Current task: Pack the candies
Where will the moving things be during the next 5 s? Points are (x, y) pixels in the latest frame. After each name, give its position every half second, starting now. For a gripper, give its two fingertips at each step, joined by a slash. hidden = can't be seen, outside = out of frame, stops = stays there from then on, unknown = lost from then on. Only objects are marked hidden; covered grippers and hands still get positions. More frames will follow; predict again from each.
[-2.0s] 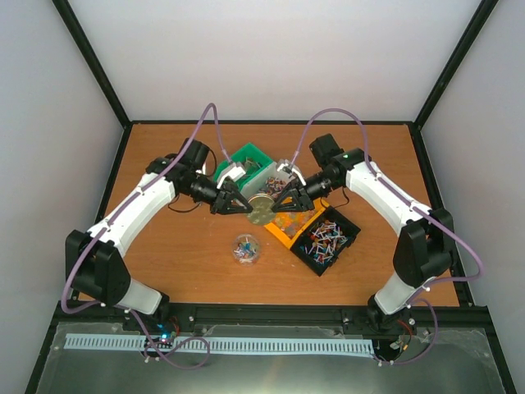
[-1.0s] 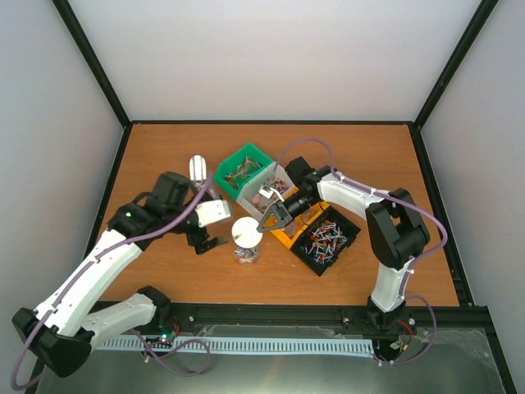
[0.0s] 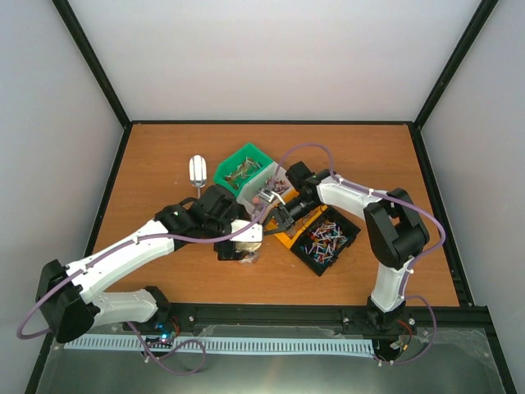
robot's left gripper: (250, 220)/(248, 254) (250, 223)/(248, 256) (251, 224)/(248, 254) (252, 224)/(248, 255) (247, 232)/(245, 261) (242, 236)/(244, 263) (243, 234)/(246, 260) (245, 234)/(249, 259) (245, 234)/(249, 258) (241, 225)/(247, 249) (238, 226)/(244, 249)
robot's right gripper: (258, 234)/(258, 234) (259, 235)/(259, 236) (259, 236)/(259, 236) (259, 236)/(259, 236) (260, 236)/(262, 236) (268, 240)/(275, 237) (268, 239)/(274, 236) (268, 239)/(274, 236) (268, 239)/(274, 236) (272, 231)/(278, 226) (269, 251)/(281, 240)

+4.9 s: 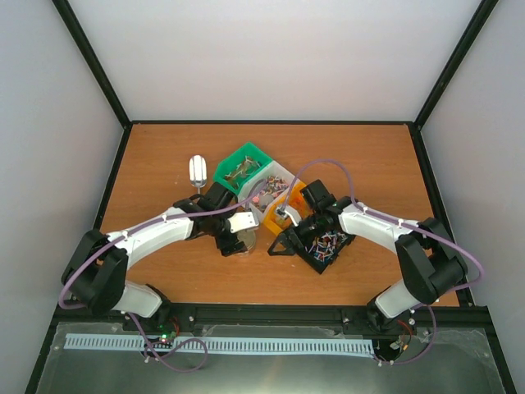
white candy bin: (267, 190) (270, 178) stops
orange candy bin: (294, 213) (299, 195) stops
black lollipop bin: (324, 238) (331, 216) (335, 212) stops
robot's left gripper: (238, 225)/(245, 249) (236, 226)/(243, 250) (233, 225)/(242, 252) (228, 213)/(240, 241) (233, 228)/(236, 240) (232, 232)/(235, 244) (226, 222)/(234, 246) (223, 226)/(232, 249) (222, 230)/(230, 252) (222, 230)/(230, 253) (227, 235)/(230, 256)
robot's right gripper: (269, 252)/(280, 241) (276, 234)/(292, 222) (283, 222)/(298, 200) (283, 217)/(298, 194) (273, 239)/(284, 215) (263, 255)/(272, 228) (254, 262)/(261, 234) (241, 258)/(249, 230) (237, 257)/(244, 230) (232, 254)/(239, 227) (238, 258)/(244, 235)

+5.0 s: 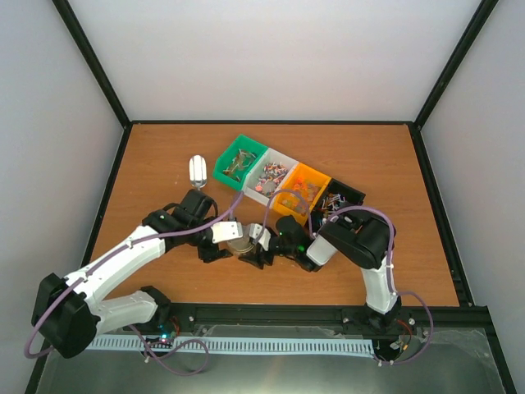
gold jar lid: (240, 240) (248, 243) (250, 243) (251, 242) stops
clear jar of candies: (241, 243) (248, 245) (250, 245) (251, 245) (252, 247) stops
robot's left gripper: (228, 235)/(231, 255) (246, 238)/(246, 255) (248, 244)/(246, 258) (247, 247)/(246, 254) (228, 242)/(228, 251) (247, 251)/(246, 263) (254, 250)/(253, 258) (241, 247)/(240, 254) (240, 255)/(239, 265) (250, 257)/(249, 268) (253, 256)/(252, 265)
robot's right gripper: (239, 258)/(244, 235) (244, 262)/(249, 239) (245, 262)/(250, 240) (246, 262)/(252, 240) (250, 265)/(255, 243) stops

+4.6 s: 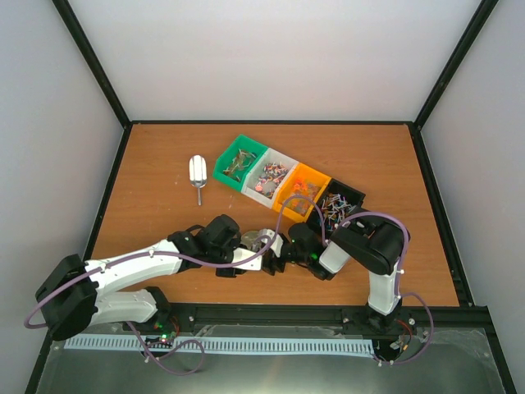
robot's left gripper: (251, 257)/(249, 268) (253, 256)/(252, 265) (258, 246)/(257, 255) (253, 251)/(252, 260) (254, 251)/(254, 258) (243, 245)/(242, 251) (230, 241)/(230, 250) (252, 253)/(250, 267) (254, 253)/(254, 259) (232, 249)/(232, 255) (241, 250)/(240, 262)

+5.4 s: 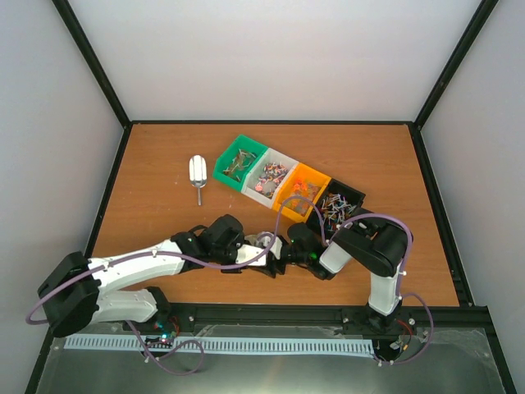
robot's left gripper: (254, 252)/(254, 262) (243, 250)/(243, 255) (234, 245)/(236, 263) (245, 234)/(252, 264) (246, 236)/(256, 263) (248, 237)/(257, 261) (252, 240)/(251, 266) (250, 238)/(250, 268) (246, 235)/(254, 263) (252, 248)/(254, 265) (252, 254)/(253, 262)

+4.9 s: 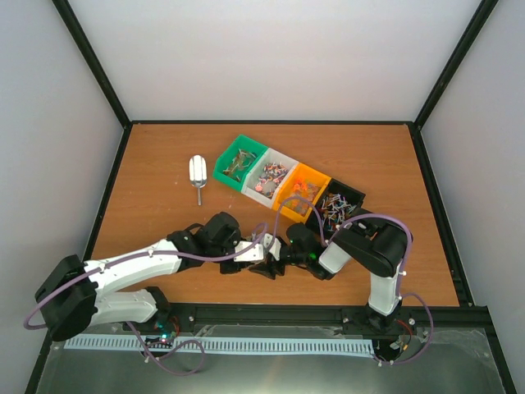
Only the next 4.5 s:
robot's left gripper: (253, 253)/(253, 263) (240, 247)/(241, 251) (243, 252)/(243, 264) (258, 251)/(257, 258) (240, 248)/(240, 252) (235, 239)/(240, 266) (247, 232)/(255, 261) (250, 234)/(257, 260) (251, 234)/(254, 260) (256, 234)/(248, 259)

